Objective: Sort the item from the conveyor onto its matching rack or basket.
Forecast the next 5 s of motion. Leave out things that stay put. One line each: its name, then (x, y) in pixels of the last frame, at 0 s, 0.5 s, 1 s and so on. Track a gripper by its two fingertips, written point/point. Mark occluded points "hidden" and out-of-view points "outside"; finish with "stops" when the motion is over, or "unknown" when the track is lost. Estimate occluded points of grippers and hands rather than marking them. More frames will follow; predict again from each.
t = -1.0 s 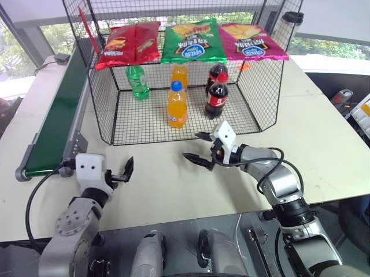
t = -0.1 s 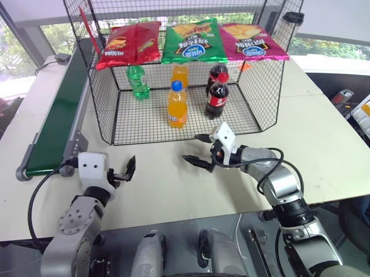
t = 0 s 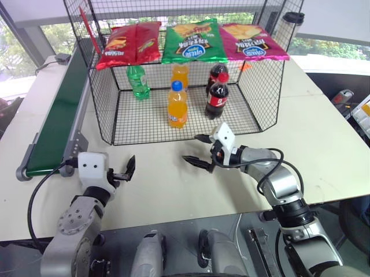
green soda bottle with yellow cap: hidden hidden (21, 51) (46, 55) (64, 61) (54, 82) (44, 103) (36, 120) (32, 128) (28, 137) (82, 117)
left gripper: (95, 157)/(135, 155) (95, 156)/(134, 154) (67, 148)/(110, 144) (42, 152)/(85, 147) (20, 156)/(63, 151) (20, 156)/(63, 151) (19, 156)/(62, 152) (19, 152)/(60, 148) (22, 145)/(59, 140) (25, 137)/(59, 132) (77, 120)/(107, 117)
right gripper: (194, 136)/(182, 156) (193, 138)/(181, 158) (189, 139)/(179, 161) (183, 137)/(174, 162) (179, 137)/(172, 163) (179, 138)/(172, 163) (180, 139)/(173, 164) (181, 139)/(173, 165) (181, 140)/(174, 165) (182, 141)/(175, 166) (188, 136)/(179, 159)

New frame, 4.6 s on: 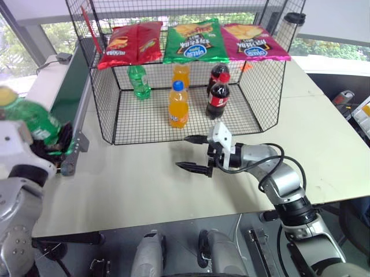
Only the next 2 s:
green soda bottle with yellow cap: (36, 124) (93, 115) (139, 110) (140, 114) (140, 114)
left gripper: (35, 126)/(70, 122) (88, 119)/(117, 116) (130, 113)/(155, 111) (124, 112)/(155, 111) (116, 106)/(148, 104)
right gripper: (183, 138)/(175, 163) (190, 136)/(180, 158) (195, 133)/(184, 154) stops

